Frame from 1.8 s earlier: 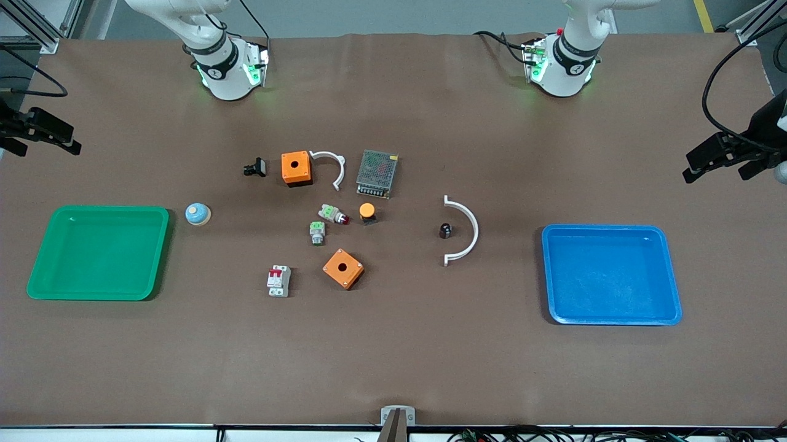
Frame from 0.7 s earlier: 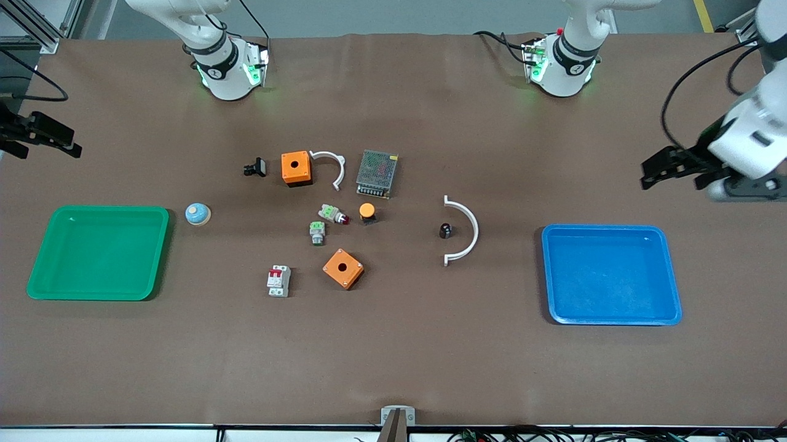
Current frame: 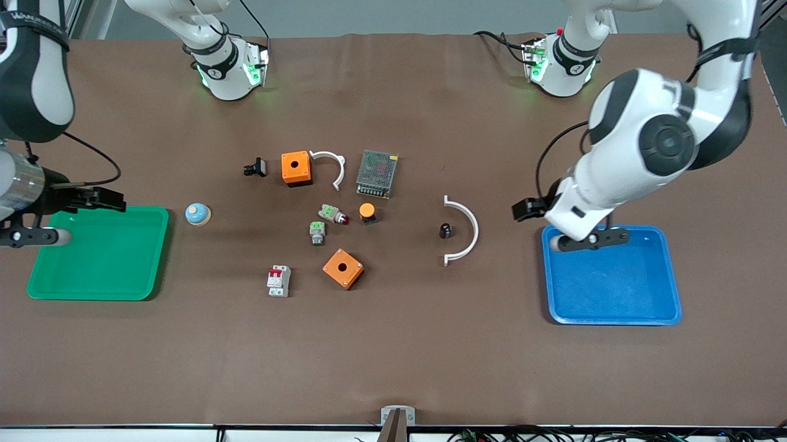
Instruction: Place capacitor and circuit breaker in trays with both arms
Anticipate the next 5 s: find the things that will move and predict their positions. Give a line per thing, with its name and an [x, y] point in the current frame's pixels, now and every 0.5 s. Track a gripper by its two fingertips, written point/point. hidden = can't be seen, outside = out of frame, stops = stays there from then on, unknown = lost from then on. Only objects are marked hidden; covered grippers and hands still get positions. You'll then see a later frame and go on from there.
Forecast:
white circuit breaker with red switches: [279, 281] [279, 281] [279, 281] [279, 281] [279, 281] [279, 281] [237, 284] [170, 278] [110, 263] [97, 253] [102, 250]
small black capacitor: [445, 230] [445, 230] hidden hidden hidden hidden hidden hidden [475, 235] [521, 245] [583, 258]
robot's left gripper: [519, 218]/[559, 212] [454, 229]/[490, 220] [432, 229]/[465, 220] [429, 232]/[460, 224] [427, 231]/[456, 225] [432, 232]/[455, 228] [436, 232]/[450, 229] [438, 232]/[449, 230] [462, 238]/[474, 236] [527, 253]/[540, 250] [593, 262]/[607, 259]
robot's right gripper: [78, 208]/[123, 207] [186, 230]/[224, 229] [247, 256]/[282, 254] [256, 275]/[290, 272] [261, 281]/[293, 279] [271, 284]/[287, 282] [254, 282]/[268, 282] [159, 282]/[174, 285] [102, 262]/[116, 263] [88, 255]/[102, 255] [97, 251]/[110, 252]

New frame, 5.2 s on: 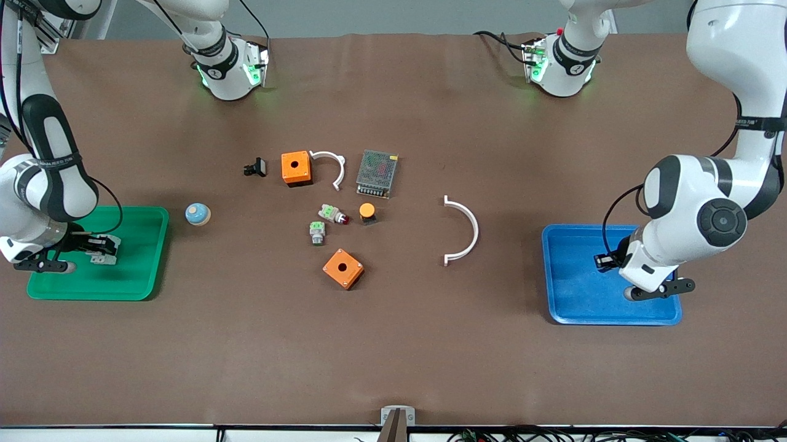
small black capacitor: [603, 262] [599, 277] stops
robot's left gripper: [600, 266]/[613, 264] [598, 281]/[610, 279] [604, 281]/[616, 278] [599, 278]/[610, 276] [596, 279]/[613, 276] [607, 264]/[643, 258] [632, 225]/[672, 219] [663, 184]/[708, 178] [680, 182]/[728, 176] stops
robot's right gripper: [99, 251]/[112, 252] [98, 250]/[111, 251] [79, 256]/[109, 257] [65, 261]/[100, 260] [107, 248]/[146, 250] [89, 230]/[132, 230] [59, 222]/[104, 222] [49, 223]/[95, 223] [51, 208]/[98, 206] [32, 170]/[80, 169] [28, 157]/[77, 156]

